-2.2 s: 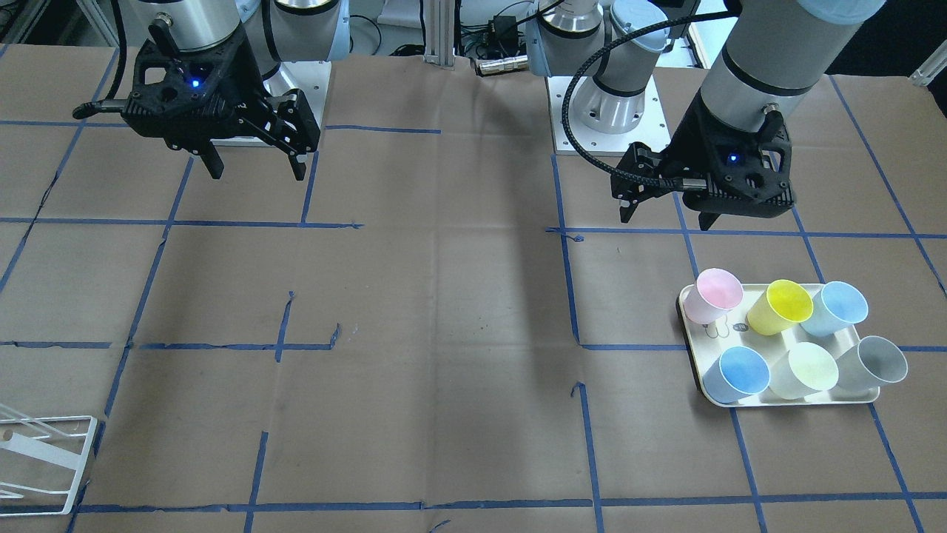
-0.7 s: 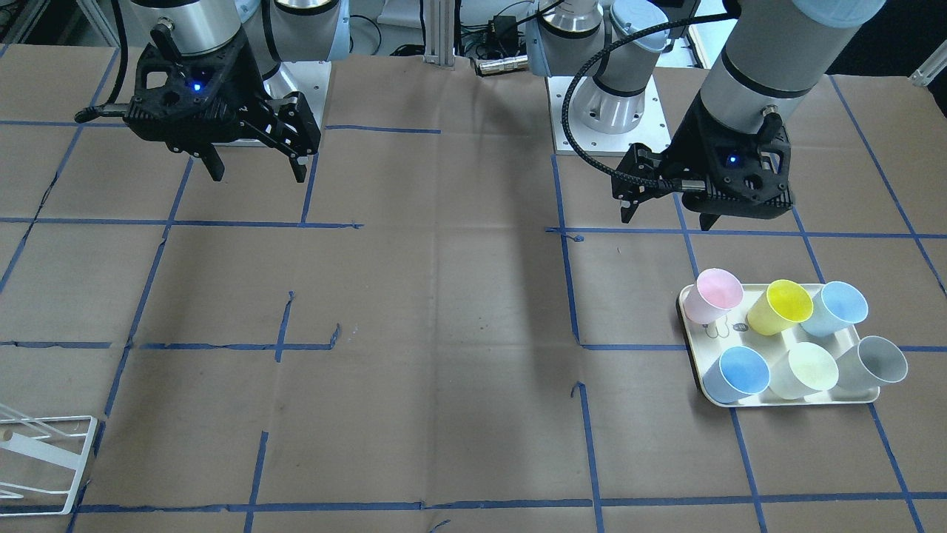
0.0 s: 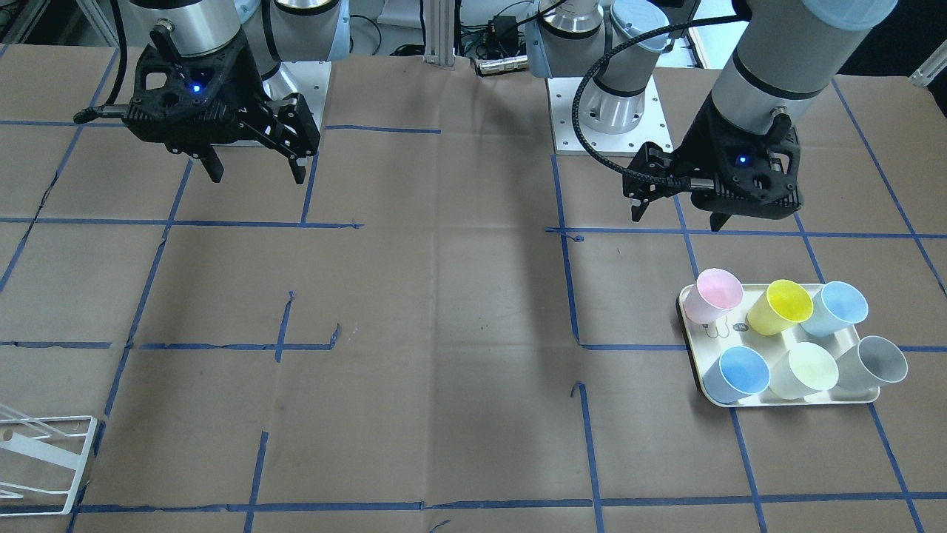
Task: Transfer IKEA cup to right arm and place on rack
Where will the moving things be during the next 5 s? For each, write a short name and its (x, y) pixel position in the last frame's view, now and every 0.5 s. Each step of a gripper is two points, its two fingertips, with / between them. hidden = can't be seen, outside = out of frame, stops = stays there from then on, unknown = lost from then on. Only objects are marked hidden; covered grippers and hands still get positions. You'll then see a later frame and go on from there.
light blue plastic cup: (735, 375) (735, 375) (735, 375) (735, 375) (735, 375) (735, 375) (736, 375) (736, 376) (737, 377) (741, 376) (755, 373)
robot's left gripper: (710, 226)/(639, 217) (781, 238)/(711, 228) (820, 275)/(749, 268) (809, 318)/(743, 314) (782, 343)/(722, 342) (760, 364)/(703, 363) (741, 367)/(688, 366) (737, 369)/(685, 368) (731, 374)/(693, 373) (715, 374)/(713, 374) (728, 369)/(725, 369)

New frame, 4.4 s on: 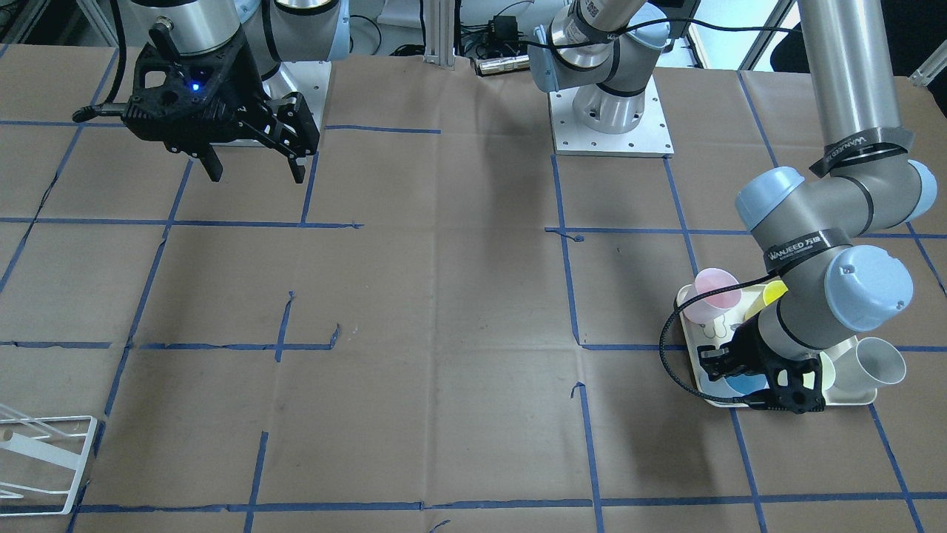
light blue plastic cup: (737, 378) (751, 374) (765, 370) (782, 352) (790, 331) (752, 330) (698, 340) (644, 351) (574, 352) (521, 329) (491, 286)
robot's left gripper: (716, 374)/(708, 374) (724, 372)/(722, 372) (741, 364)/(739, 363) (770, 340)/(768, 339) (775, 313)/(772, 313) (732, 307)/(730, 306) (682, 308)/(679, 306) (631, 319)/(629, 317) (559, 325)/(557, 322) (514, 300)/(513, 298) (483, 235)/(482, 233)
robot's right gripper: (298, 178)/(222, 177) (298, 179)/(222, 178) (298, 180)/(222, 179) (298, 180)/(222, 179) (298, 184)/(221, 183) (293, 190)/(215, 189) (294, 195)/(216, 194) (292, 210)/(210, 212) (319, 214)/(236, 226) (330, 221)/(255, 229) (361, 223)/(304, 235)

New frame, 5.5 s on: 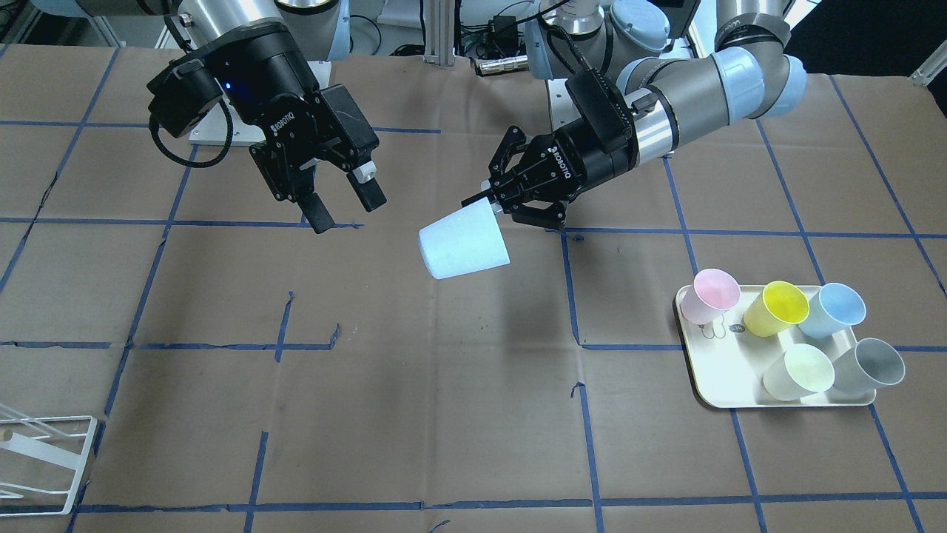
robot's right gripper: (375, 209)/(329, 230) (374, 210)/(339, 231) (367, 206)/(352, 226) (355, 193)/(362, 215) (355, 211)/(364, 231) (360, 207)/(368, 231) (382, 215)/(386, 239) (380, 216)/(393, 239) (403, 226)/(415, 249) (414, 234)/(424, 256) (429, 243)/(437, 263)

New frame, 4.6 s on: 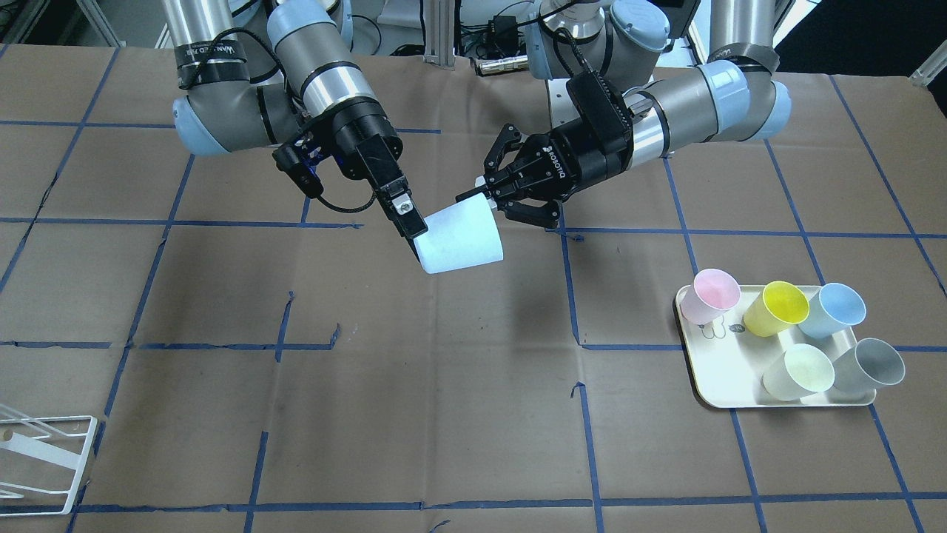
light blue plastic cup: (457, 235) (457, 235) (457, 235) (457, 235) (457, 235) (461, 235) (467, 235) (456, 244) (434, 258) (412, 271) (334, 309)
robot's left gripper: (457, 209)/(456, 206) (457, 209)/(456, 206) (457, 209)/(456, 206) (457, 209)/(456, 206) (457, 208)/(456, 206) (457, 208)/(456, 206) (458, 209)/(456, 204) (462, 212)/(454, 196) (468, 220)/(453, 188) (520, 242)/(481, 173) (603, 276)/(556, 207)
robot's right gripper: (418, 236)/(427, 258) (434, 243)/(441, 263) (447, 238)/(452, 258) (453, 243)/(459, 263) (453, 250)/(459, 268) (452, 258)/(457, 271) (450, 261)/(456, 273) (454, 262)/(459, 272) (458, 260)/(463, 270) (406, 296)/(415, 303) (340, 325)/(333, 342)

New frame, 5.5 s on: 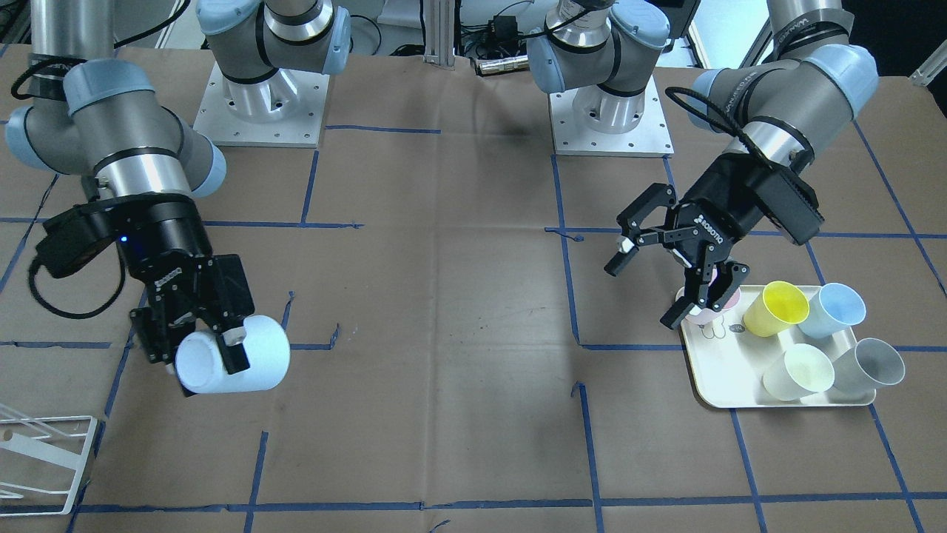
robot's left gripper: (661, 323)/(610, 276) (709, 321)/(655, 305) (715, 288)/(659, 287) (705, 261)/(641, 266) (704, 221)/(636, 228) (685, 209)/(618, 214) stops
robot's right gripper: (237, 373)/(199, 393) (58, 419)/outside outside outside outside outside outside outside outside outside outside

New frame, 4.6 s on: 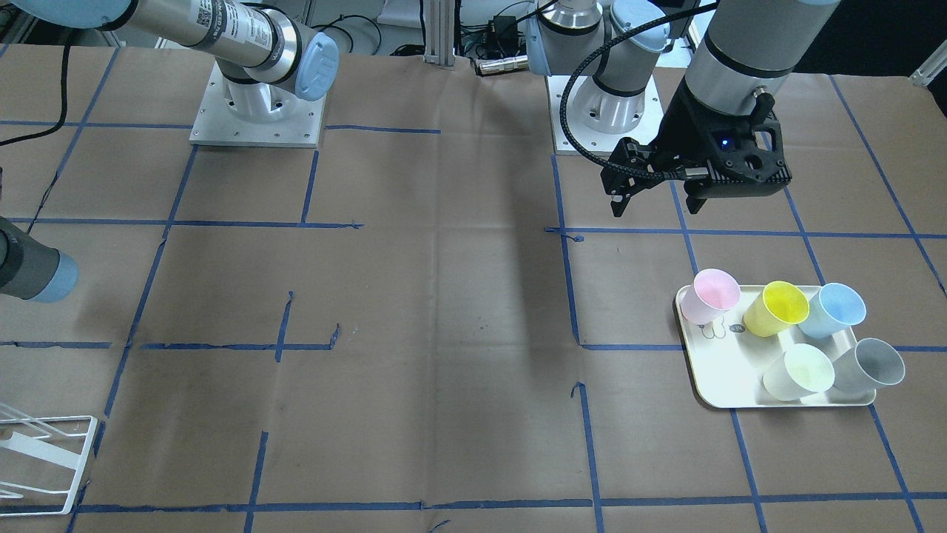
robot's left gripper: (686, 210)/(618, 213) (687, 209)/(618, 212) (688, 209)/(619, 212) (687, 209)/(619, 212) (687, 206)/(618, 209) (688, 206)/(619, 208) (688, 209)/(619, 210) (689, 210)/(619, 210) (694, 211)/(625, 210) (771, 215)/(706, 212) (782, 230)/(722, 228)
robot's right gripper: outside outside outside outside outside outside (136, 322)/(61, 350) (295, 247)/(226, 290) (372, 201)/(309, 260) (365, 220)/(305, 273) (343, 247)/(291, 294)

